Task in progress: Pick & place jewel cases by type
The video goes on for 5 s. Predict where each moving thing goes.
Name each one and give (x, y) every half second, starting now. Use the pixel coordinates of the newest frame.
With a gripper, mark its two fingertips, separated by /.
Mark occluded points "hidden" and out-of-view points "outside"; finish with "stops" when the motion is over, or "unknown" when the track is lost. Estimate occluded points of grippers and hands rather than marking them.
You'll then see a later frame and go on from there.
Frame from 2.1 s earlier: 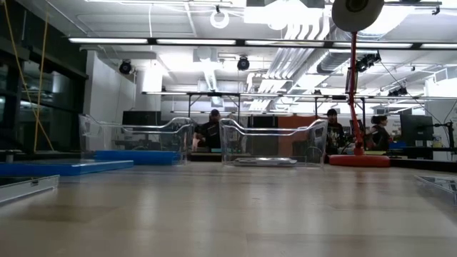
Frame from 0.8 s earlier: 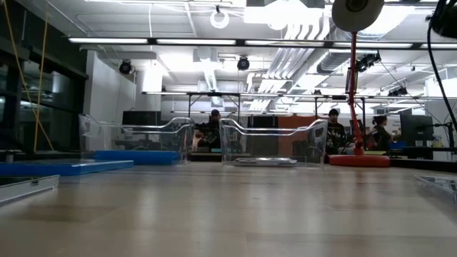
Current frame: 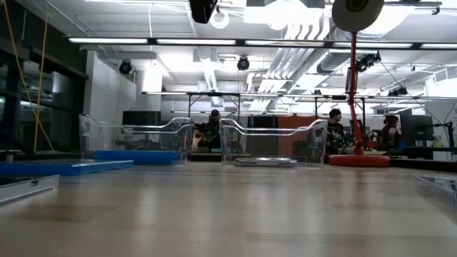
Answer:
clear jewel case with black tray: (443, 188) (443, 188) (443, 188) (437, 189) (422, 188) (405, 187) (394, 186) stops
robot's left gripper: outside outside outside outside outside outside outside outside (267, 6)/outside (258, 48)/(262, 5) (249, 63)/(250, 22)
robot's right gripper: outside outside outside outside outside outside (393, 158)/(393, 158) (391, 143)/(391, 143) (453, 134)/(453, 134) outside outside

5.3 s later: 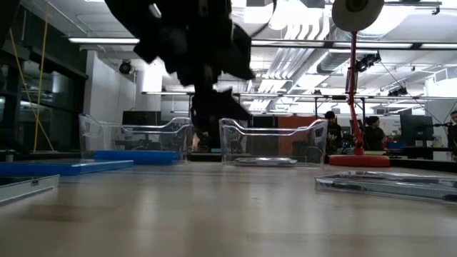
robot's left gripper: (248, 97)/(250, 55) (255, 96)/(256, 51) (255, 97)/(256, 52) (254, 96)/(255, 50) (254, 95)/(254, 49) (254, 93)/(250, 49) (250, 85)/(239, 38) (247, 78)/(232, 30) (241, 74)/(223, 24) (236, 107)/(218, 58) (258, 93)/(239, 44)

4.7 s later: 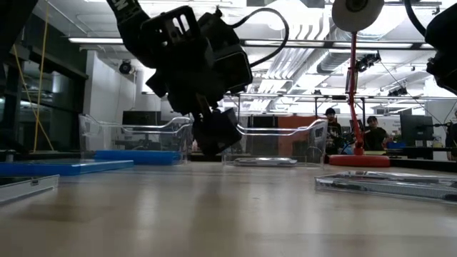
clear jewel case with black tray: (394, 186) (394, 186) (394, 186) (389, 186) (384, 186) (383, 186) (382, 186) (380, 186) (374, 186) (373, 185) (372, 183)
robot's left gripper: (236, 117)/(218, 69) (269, 91)/(251, 44) (289, 138)/(288, 95) (291, 156)/(304, 121) (291, 160)/(305, 125) (286, 164)/(299, 128) (282, 170)/(294, 134) (283, 170)/(295, 136) (281, 183)/(292, 150) (279, 186)/(289, 153) (276, 189)/(285, 155)
robot's right gripper: outside outside outside outside outside (425, 174)/(456, 185) outside outside (429, 197)/outside (408, 192)/(441, 206) (384, 169)/(410, 184)

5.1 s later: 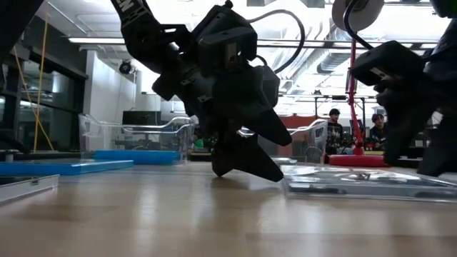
clear jewel case with black tray: (371, 183) (371, 183) (370, 183) (364, 170) (356, 154) (339, 129) (332, 103) (355, 104) (360, 109) (361, 100) (373, 126)
robot's left gripper: (275, 189)/(284, 155) (271, 192)/(279, 156) (272, 192)/(279, 158) (272, 194)/(280, 161) (273, 194)/(282, 161) (274, 195)/(284, 163) (275, 195)/(284, 162) (299, 174)/(310, 135) (297, 174)/(306, 133) (292, 175)/(296, 132) (285, 187)/(289, 149)
robot's right gripper: (377, 165)/(402, 181) (355, 149)/(377, 166) (396, 142)/(422, 165) (399, 129)/(425, 155) (408, 88)/(433, 124) (388, 67)/(407, 102) (348, 41)/(360, 75) (317, 55)/(327, 84) (317, 57)/(328, 87) (329, 61)/(342, 92) (345, 92)/(361, 120)

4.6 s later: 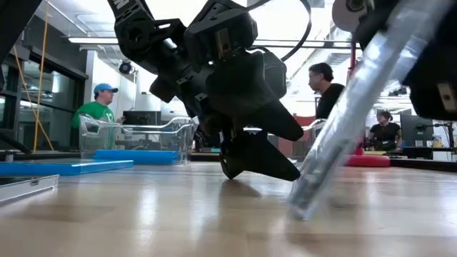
clear jewel case with black tray: (361, 97) (376, 133) (382, 150) (380, 153) (372, 150) (362, 139) (350, 125) (304, 62) hidden hidden hidden
robot's left gripper: (287, 181)/(290, 139) (286, 187)/(291, 151) (287, 187)/(292, 151) (284, 185)/(288, 149) (286, 109)/(284, 77) outside outside outside outside outside outside
robot's right gripper: (338, 69)/(352, 100) (347, 95)/(362, 122) (354, 108)/(371, 134) (359, 117)/(364, 124) (352, 115)/(352, 116) (340, 108)/(340, 109) (327, 99)/(327, 99) (305, 64)/(305, 64) outside outside outside

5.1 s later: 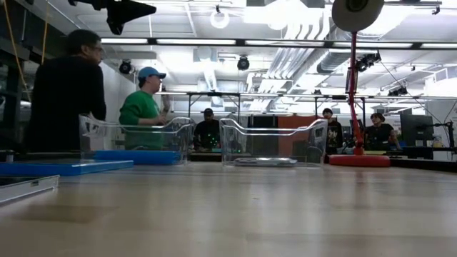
clear jewel case with black tray: hidden hidden hidden (238, 21) (250, 63) (265, 86) (270, 99) (265, 117) (264, 124) (261, 126) (254, 132)
robot's right gripper: outside outside outside outside (247, 50)/(247, 50) (263, 73)/(263, 73) (266, 85)/(266, 85) (264, 103)/(264, 103) (262, 115)/(263, 115) (260, 114)/(260, 114) (254, 123)/(254, 124)

